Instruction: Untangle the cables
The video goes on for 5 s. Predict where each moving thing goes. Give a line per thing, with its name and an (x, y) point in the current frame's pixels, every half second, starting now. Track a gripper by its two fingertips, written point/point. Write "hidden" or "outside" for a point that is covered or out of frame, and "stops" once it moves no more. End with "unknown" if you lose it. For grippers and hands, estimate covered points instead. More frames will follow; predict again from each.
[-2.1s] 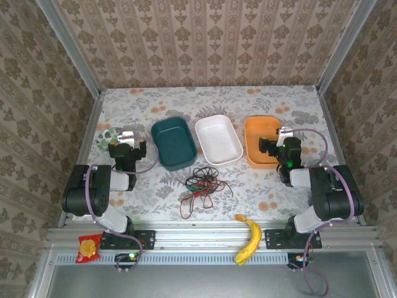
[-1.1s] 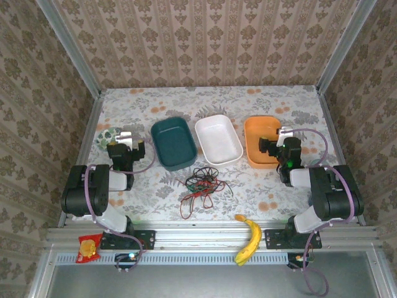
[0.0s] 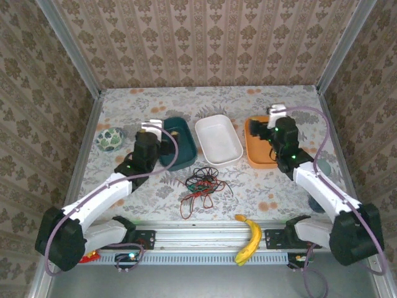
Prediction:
black cable: (205, 176) (205, 176) (205, 176) (206, 172) (208, 161) (216, 147) (232, 134) (248, 120) (272, 90) (285, 79) (270, 110)
long black cable: (203, 179) (203, 179) (203, 179) (204, 178) (205, 176) (205, 175) (204, 173) (204, 172) stops
short black cable: (210, 184) (210, 184) (210, 184) (210, 183) (211, 180) (212, 177) (211, 176) stops
short red cable: (203, 186) (203, 186) (203, 185) (205, 184) (206, 180) (207, 177) (206, 175) (206, 173) stops
long red cable: (197, 199) (197, 199) (197, 199) (199, 198) (202, 196) (203, 195) stops
robot's left gripper: (148, 130)/(172, 132) (154, 162)/(176, 164) (172, 180)/(192, 188) (193, 176)/(207, 186) (199, 178)/(203, 181) stops
robot's right gripper: (255, 119)/(276, 117) (200, 171)/(208, 164) (199, 170)/(199, 170) (202, 163)/(202, 162) (210, 138)/(210, 137) (231, 113)/(232, 113) (268, 89)/(268, 89) (292, 76)/(293, 76) (310, 30)/(310, 30) (308, 28)/(309, 28) (291, 75)/(291, 75)

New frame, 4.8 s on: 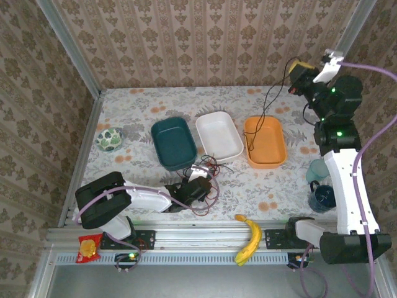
black cable: (268, 106) (274, 117) (267, 137) (262, 148) stops
long black cable: (202, 170) (202, 170) (201, 170) (199, 169) (197, 169) (198, 169) (200, 169) (200, 169) (201, 169) (206, 165) (220, 150)
robot's right gripper: (295, 62)/(295, 62) (298, 77)/(298, 77) (273, 122)/(273, 122) (268, 133)/(269, 133) (266, 133)/(276, 138) (254, 126)/(266, 128) (222, 148)/(233, 147) (214, 165)/(222, 164) (216, 172)/(222, 171) (225, 152)/(226, 152) (247, 117)/(247, 117)

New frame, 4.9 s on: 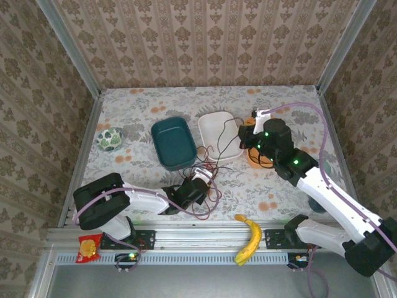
long black cable: (215, 155) (241, 132) (257, 116) (273, 100) (289, 84) (280, 101) (273, 120) (267, 134) (263, 140) stops
robot's right gripper: (240, 126)/(241, 126) (287, 88)/(287, 88) (316, 58)/(316, 58) (322, 28)/(323, 27) outside (334, 0)/outside (289, 70)/(290, 70) (278, 105)/(278, 105) (275, 127)/(276, 127) (271, 137)/(275, 139) (272, 123)/(282, 129)

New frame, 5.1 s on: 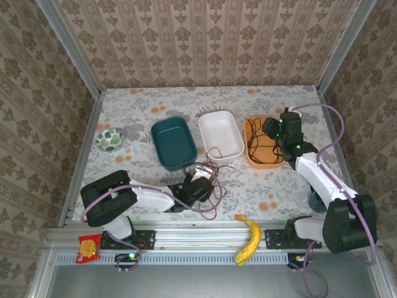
short black cable: (210, 171) (210, 171) (210, 171) (210, 172) (209, 173) (209, 173) (210, 173) (221, 169) (262, 139) (283, 110) (270, 127)
robot's right gripper: (268, 122)/(279, 127) (258, 127)/(267, 130) (261, 136)/(269, 139) (259, 122)/(270, 126) (219, 170)/(227, 168) (218, 177)/(225, 176) (217, 175)/(220, 174) (233, 159)/(234, 159) (277, 119)/(278, 119) (323, 80)/(323, 81) (290, 119)/(290, 119)

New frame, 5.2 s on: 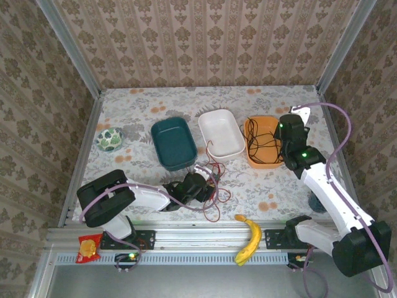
robot's right gripper: (290, 123)/(291, 123) (268, 145)/(268, 145) (257, 143)/(266, 144) (246, 123)/(255, 124) (244, 135)/(249, 135) (246, 135)/(246, 136) (248, 136)/(248, 136) (246, 136)/(247, 136) (246, 134)/(247, 134) (246, 135)/(247, 136) (253, 133)/(253, 133)

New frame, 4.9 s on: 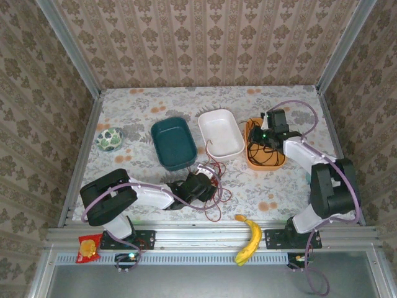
short black cable: (257, 138) (263, 138) (265, 145) stops
short red cable: (213, 162) (213, 162) (213, 162) (212, 162) (210, 163) (209, 162) (211, 151) (226, 135) (231, 123) (229, 126) (221, 136)
green cable: (212, 179) (212, 179) (212, 179) (211, 179) (209, 180) (207, 179) (208, 174) stops
robot's right gripper: (251, 135)/(251, 135) (266, 137)/(267, 137) (265, 150)/(268, 152) (252, 133)/(261, 135) (210, 175)/(217, 172) (206, 171)/(208, 170) (218, 145)/(218, 145) (240, 104)/(241, 104) (241, 84)/(242, 84) (241, 75)/(241, 75) (224, 122)/(224, 122)

